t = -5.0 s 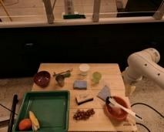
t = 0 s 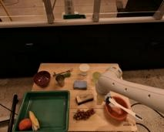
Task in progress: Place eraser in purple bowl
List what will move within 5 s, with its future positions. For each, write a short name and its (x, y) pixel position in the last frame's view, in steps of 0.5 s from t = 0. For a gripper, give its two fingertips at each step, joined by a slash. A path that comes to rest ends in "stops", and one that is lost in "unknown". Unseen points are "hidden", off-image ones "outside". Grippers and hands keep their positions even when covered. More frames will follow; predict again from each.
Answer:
robot's right gripper: (98, 105)/(95, 86) (94, 105)/(91, 88) (91, 106)/(88, 89) (91, 107)/(88, 89) (91, 107)/(87, 90) (91, 107)/(87, 91) (91, 108)/(88, 91) (92, 108)/(89, 91) (89, 108)/(85, 91) (87, 106)/(83, 94) (86, 101)/(85, 98)

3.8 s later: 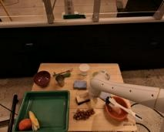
white and black eraser: (84, 99) (84, 99) (85, 99) (85, 97) (83, 95) (82, 92) (81, 89) (80, 87) (79, 84) (77, 82) (76, 79)
robot's right gripper: (92, 108)/(89, 91) (88, 107)/(82, 92) (86, 103)/(84, 97) (85, 99)/(85, 98) (85, 96)/(85, 95) (83, 91)/(83, 90) (81, 88)/(81, 87) (79, 85)/(79, 84) (77, 82)/(76, 81) (75, 80)/(74, 79) (73, 78)/(73, 77)

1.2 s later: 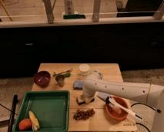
white and black eraser: (85, 99) (84, 96) (83, 94) (82, 91) (81, 88) (79, 86) (78, 83) (77, 81) (76, 78) (74, 75) (73, 73)
robot's right gripper: (86, 101)/(85, 98) (85, 98)/(85, 97) (85, 94)/(84, 93) (83, 90)/(82, 88) (81, 87)/(80, 86) (77, 84)/(77, 83) (75, 81)/(74, 80) (74, 79)/(73, 78) (73, 77)/(72, 76) (72, 75)/(71, 74) (72, 73)/(71, 72)

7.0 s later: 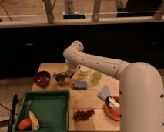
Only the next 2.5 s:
white and black eraser: (73, 71) (70, 70) (67, 69) (60, 69) (53, 70) (47, 72)
robot's right gripper: (72, 71)/(71, 70) (69, 70)/(68, 69) (66, 69)/(65, 69) (59, 70)/(58, 69) (52, 71)/(51, 71) (46, 74)/(45, 73)

